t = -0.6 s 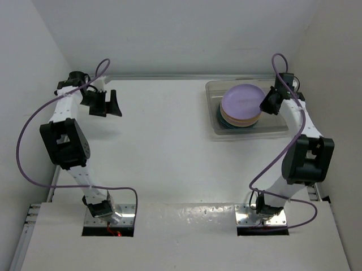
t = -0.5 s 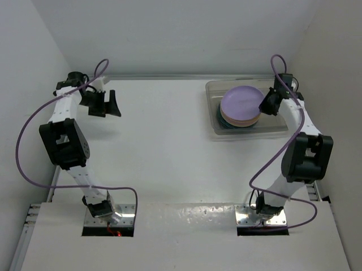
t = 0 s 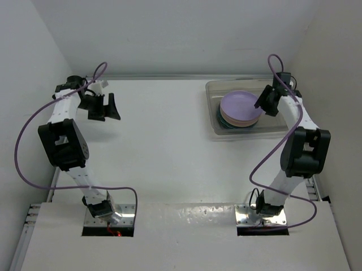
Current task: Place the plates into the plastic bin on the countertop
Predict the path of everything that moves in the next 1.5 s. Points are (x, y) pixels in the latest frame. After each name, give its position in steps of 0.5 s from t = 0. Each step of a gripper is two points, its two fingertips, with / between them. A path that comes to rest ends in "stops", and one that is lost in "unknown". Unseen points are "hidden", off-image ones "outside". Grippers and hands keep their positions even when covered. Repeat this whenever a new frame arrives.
robot's left gripper: (107, 120)/(120, 118) (102, 124)/(117, 123) (102, 142)/(118, 143) (99, 145)/(115, 148)
robot's right gripper: (258, 108)/(267, 113) (259, 118)/(278, 129) (247, 158)/(263, 171) (243, 158)/(258, 170)

